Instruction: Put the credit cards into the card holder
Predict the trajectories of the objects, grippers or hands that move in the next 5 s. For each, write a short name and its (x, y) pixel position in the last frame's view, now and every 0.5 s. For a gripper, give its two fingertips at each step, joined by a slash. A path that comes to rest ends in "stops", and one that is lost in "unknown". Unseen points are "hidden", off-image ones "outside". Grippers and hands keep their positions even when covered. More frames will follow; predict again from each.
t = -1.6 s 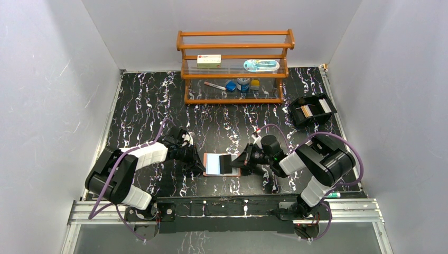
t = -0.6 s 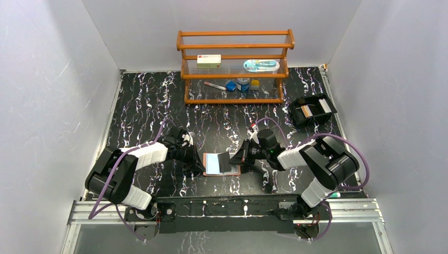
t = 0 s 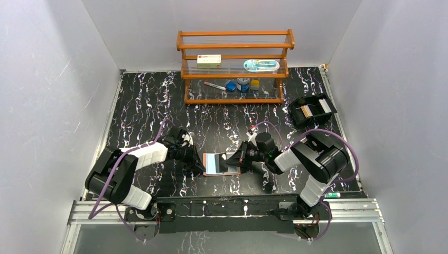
robot's left gripper: (205, 171)/(206, 170) (205, 170)/(206, 170) (205, 170)/(206, 170) (205, 171)/(206, 170) (202, 167)/(209, 164) (201, 149)/(214, 147) (199, 149)/(213, 150) stops
robot's right gripper: (226, 161)/(226, 161) (222, 161)/(224, 162) (222, 161)/(223, 162) (220, 161)/(222, 162) (234, 135)/(239, 136) (286, 97)/(297, 97) (316, 105)/(326, 105) (320, 108)/(328, 106) (320, 107)/(327, 105) (323, 106)/(325, 105) (320, 104)/(320, 104)

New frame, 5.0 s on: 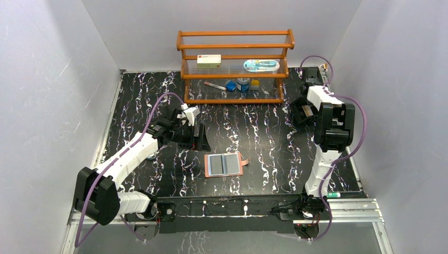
black credit card: hidden hidden hidden (242, 126) (233, 131) (229, 133) (225, 140) (222, 152) (220, 163) stops
robot's left gripper: (196, 148)/(210, 149) (196, 148)/(210, 149) (197, 146)/(212, 145) (210, 138)/(218, 133) (218, 131)/(222, 127) (222, 130)/(223, 129) (221, 136)/(221, 135) (217, 151)/(218, 151) (216, 162)/(216, 162) stops
robot's right gripper: (321, 104)/(322, 104) (311, 99)/(311, 99) (274, 97)/(274, 97) (245, 123)/(245, 123) (239, 129)/(239, 129) (233, 131)/(233, 131) (233, 137)/(235, 139) (240, 150)/(245, 152) (239, 158)/(244, 159) stops

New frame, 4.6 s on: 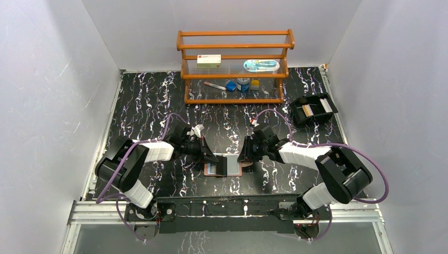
robot's left gripper: (218, 161)/(218, 160) (217, 161)/(217, 160) (218, 159)/(219, 159) (222, 161)/(224, 160) (219, 159)/(227, 156) (219, 162)/(227, 159) (224, 164)/(230, 161) (227, 162)/(235, 159) (229, 159)/(238, 155) (221, 160)/(232, 157) (214, 162)/(226, 158)
robot's right gripper: (238, 159)/(241, 160) (238, 159)/(241, 159) (238, 159)/(241, 160) (239, 159)/(241, 160) (241, 162)/(245, 163) (239, 167)/(242, 168) (237, 167)/(239, 167) (239, 168)/(240, 169) (238, 167)/(240, 168) (239, 163)/(241, 164) (239, 163)/(240, 164)

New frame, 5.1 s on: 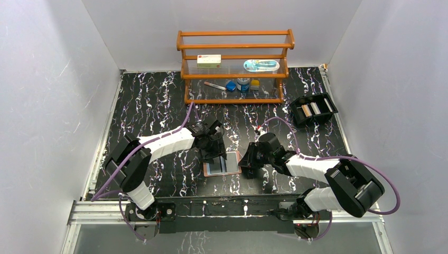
robot's left gripper: (214, 162)/(226, 158) (208, 162)/(221, 158) (206, 163)/(219, 159) (208, 163)/(221, 159) (212, 162)/(224, 157) (216, 159)/(227, 155) (220, 157)/(232, 152) (218, 158)/(227, 154) (207, 159)/(216, 156) (200, 148)/(214, 145) (193, 139)/(214, 142)
robot's right gripper: (239, 164)/(240, 164) (238, 164)/(240, 165) (237, 165)/(239, 165) (237, 166)/(239, 166) (236, 166)/(238, 166) (236, 166)/(238, 166) (236, 166)/(238, 167) (237, 166)/(240, 166) (239, 160)/(243, 160) (250, 129)/(257, 128) (297, 105)/(306, 105)

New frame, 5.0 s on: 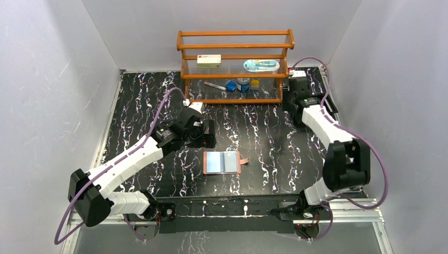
black card tray: (313, 109) (313, 109) (313, 109) (314, 109) (315, 108) (316, 108) (315, 109) (301, 114) stops
robot's right gripper: (285, 106)/(294, 106) (311, 103)/(319, 103) (322, 104)/(330, 104) (324, 108)/(331, 107) (325, 104)/(332, 103) (328, 105)/(333, 104) (330, 104)/(330, 104) (319, 107)/(321, 107) (303, 113)/(305, 112) (306, 107)/(311, 106) (310, 109)/(315, 108)

